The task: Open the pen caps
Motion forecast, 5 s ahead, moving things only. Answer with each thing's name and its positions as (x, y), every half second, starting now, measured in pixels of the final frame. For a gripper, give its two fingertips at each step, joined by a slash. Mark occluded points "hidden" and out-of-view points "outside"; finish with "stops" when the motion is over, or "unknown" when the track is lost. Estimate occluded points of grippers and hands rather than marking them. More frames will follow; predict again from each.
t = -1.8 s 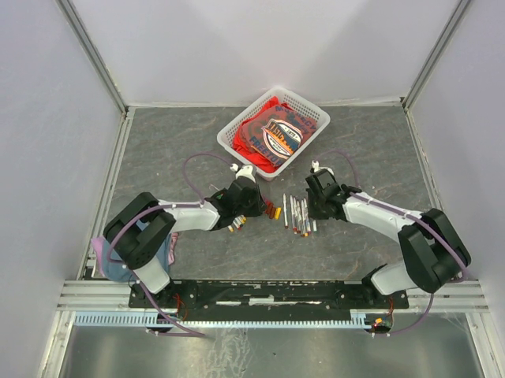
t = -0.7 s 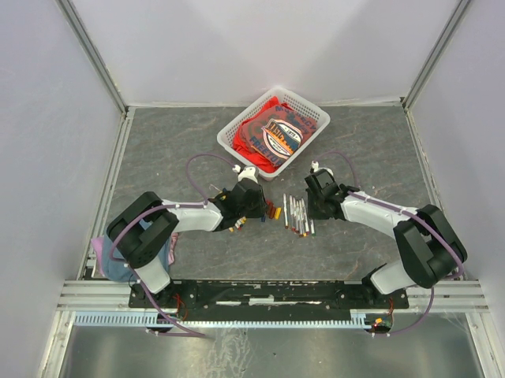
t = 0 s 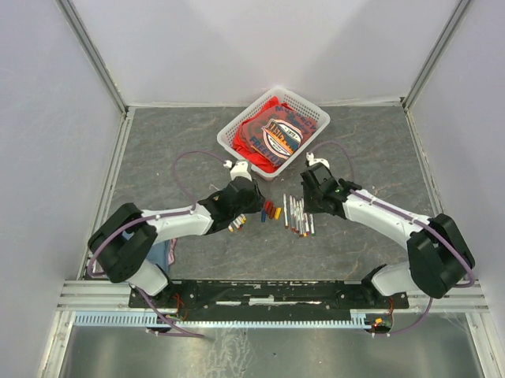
robot's left gripper: (258, 199)/(264, 199) (233, 198)/(243, 195) (218, 198)/(227, 194) (214, 201)/(223, 196) (213, 202)/(222, 197) (212, 203)/(221, 198) (213, 203)/(223, 197) (219, 203)/(229, 196) (224, 199)/(233, 192) (227, 193)/(232, 188) (232, 190)/(232, 190)
robot's right gripper: (305, 207)/(309, 207) (272, 199)/(276, 197) (245, 203)/(249, 201) (239, 208)/(243, 205) (238, 210)/(242, 207) (241, 209)/(241, 209) (246, 212)/(246, 212) (245, 211)/(245, 211) (243, 214)/(243, 214) stops

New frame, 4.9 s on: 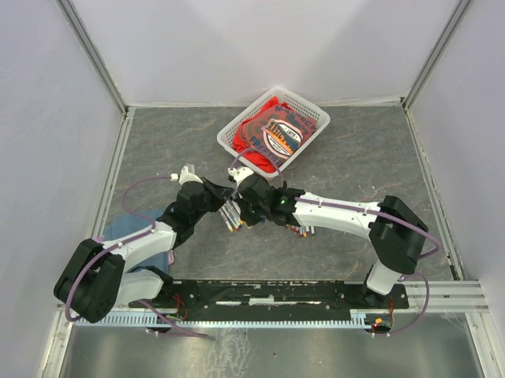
white pen with orange-yellow end: (241, 210) (242, 213) (247, 212) (250, 208) (257, 205) (276, 209) (295, 212) (305, 214) (308, 214) stops
robot's left gripper: (231, 190)/(231, 190) (237, 189)/(237, 189) (243, 186)/(243, 186) (245, 184)/(245, 184) (246, 178)/(246, 178) (241, 167)/(241, 167) (258, 180)/(258, 180) (257, 203)/(257, 203) stops
robot's right gripper: (243, 217)/(243, 217) (242, 215)/(245, 213) (241, 212)/(244, 210) (247, 210)/(247, 209) (252, 202)/(253, 202) (262, 209)/(262, 209) (287, 205)/(287, 205) (310, 206)/(310, 206) (310, 211)/(311, 211) stops

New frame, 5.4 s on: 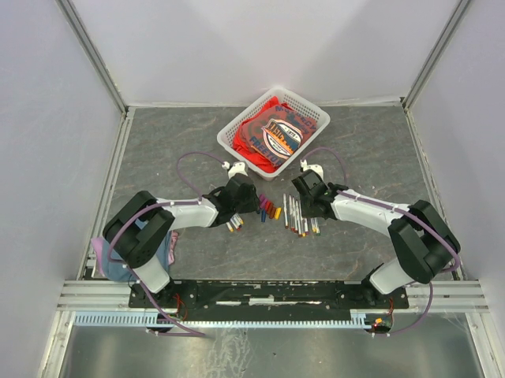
white pen with green end: (315, 217) (326, 216) (335, 215) (339, 215) (331, 217) (322, 220) (319, 221) (316, 222) stops
white pen with orange-yellow end: (311, 214) (318, 214) (323, 213) (324, 213) (320, 213) (316, 215) (314, 216) stops
robot's left gripper: (254, 203)/(259, 202) (253, 202)/(258, 201) (249, 199)/(255, 198) (247, 198)/(253, 197) (246, 196)/(252, 195) (244, 194)/(250, 193) (236, 194)/(246, 192) (220, 202)/(228, 198) (217, 202)/(225, 198) stops
robot's right gripper: (306, 212)/(310, 212) (308, 209)/(312, 209) (341, 199)/(344, 200) (341, 208)/(344, 209) (332, 205)/(333, 207) (325, 209)/(326, 211) (320, 211)/(322, 212) (271, 205)/(275, 204) (242, 209)/(246, 207) (237, 212)/(241, 210) (239, 209)/(239, 209)

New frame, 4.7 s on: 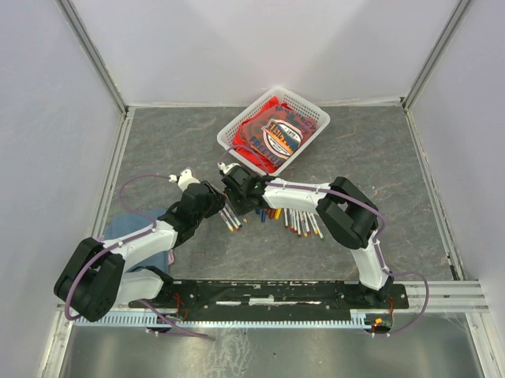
white pen with yellow end: (235, 206) (237, 206) (238, 208) (235, 210) (235, 213) (236, 213) (243, 209) (259, 210) (280, 212) (310, 210) (318, 212)
yellow pen cap: (227, 194) hidden (230, 196) (227, 198) hidden hidden (238, 194) (237, 190) (238, 187) (248, 203) (249, 207)
robot's left gripper: (216, 201)/(224, 197) (215, 201)/(223, 196) (218, 200)/(227, 195) (221, 198)/(229, 193) (224, 195)/(227, 193) (231, 189)/(233, 188) (238, 183)/(239, 182) (232, 177)/(233, 176) (238, 181)/(240, 180) (250, 197)/(252, 197) (250, 202)/(252, 201)
robot's right gripper: (237, 211)/(241, 209) (241, 210)/(241, 210) (242, 212)/(242, 212) (237, 214)/(237, 214) (237, 217)/(237, 217) (235, 216)/(239, 214) (239, 210)/(240, 210) (249, 214)/(250, 213) (274, 213)/(275, 212) (309, 208)/(310, 208) (318, 213)/(320, 213)

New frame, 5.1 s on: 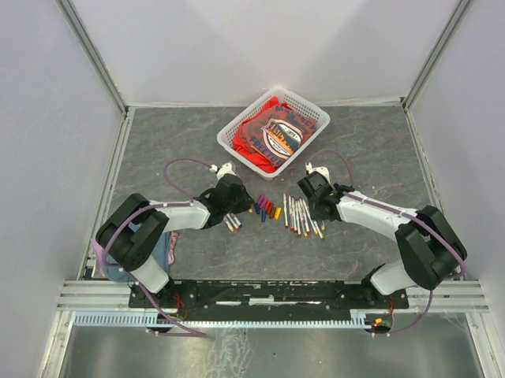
robot's left gripper: (249, 202)/(252, 201) (248, 202)/(253, 201) (248, 201)/(253, 199) (246, 195)/(252, 193) (233, 196)/(240, 193) (221, 198)/(229, 194) (214, 200)/(222, 196) (210, 203)/(218, 198) (210, 203)/(218, 198) (207, 205)/(218, 198) (212, 202)/(222, 195)
robot's right gripper: (319, 215)/(320, 215) (322, 218)/(323, 218) (320, 218)/(324, 218) (317, 218)/(321, 217) (314, 209)/(319, 208) (268, 204)/(273, 202) (241, 207)/(246, 205) (231, 211)/(236, 209) (232, 213)/(236, 211) (235, 213)/(235, 213) (241, 215)/(241, 215)

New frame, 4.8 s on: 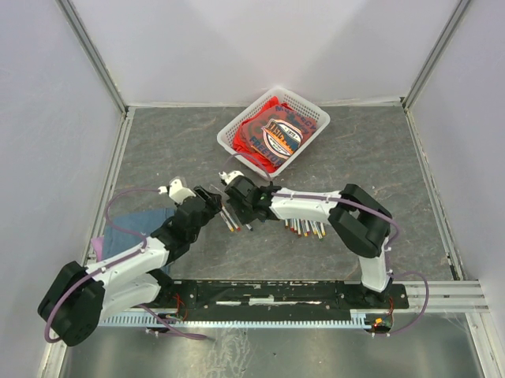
white pen with dark green end: (240, 215) (239, 214) (238, 214) (238, 215) (240, 213) (244, 212) (248, 211) (251, 208) (260, 204) (285, 205) (310, 206)
green pen cap: hidden (230, 200) (229, 201) (229, 202) (232, 200) (237, 198) (240, 198) (243, 194) (244, 188) hidden hidden
robot's left gripper: (208, 202)/(219, 195) (219, 201)/(229, 194) (224, 197)/(230, 192) (228, 195)/(229, 193) (232, 192)/(233, 191) (238, 190)/(239, 189) (242, 188)/(243, 188) (243, 183)/(244, 182) (244, 179)/(245, 178) (238, 166)/(239, 165) (249, 193)/(251, 193)
robot's right gripper: (242, 217)/(242, 217) (239, 214)/(239, 214) (239, 216)/(239, 216) (238, 216)/(238, 216) (241, 214)/(242, 213) (242, 212)/(245, 211) (241, 206)/(241, 206) (246, 201)/(246, 201) (249, 199)/(249, 199) (265, 208)/(265, 208) (305, 200)/(305, 200)

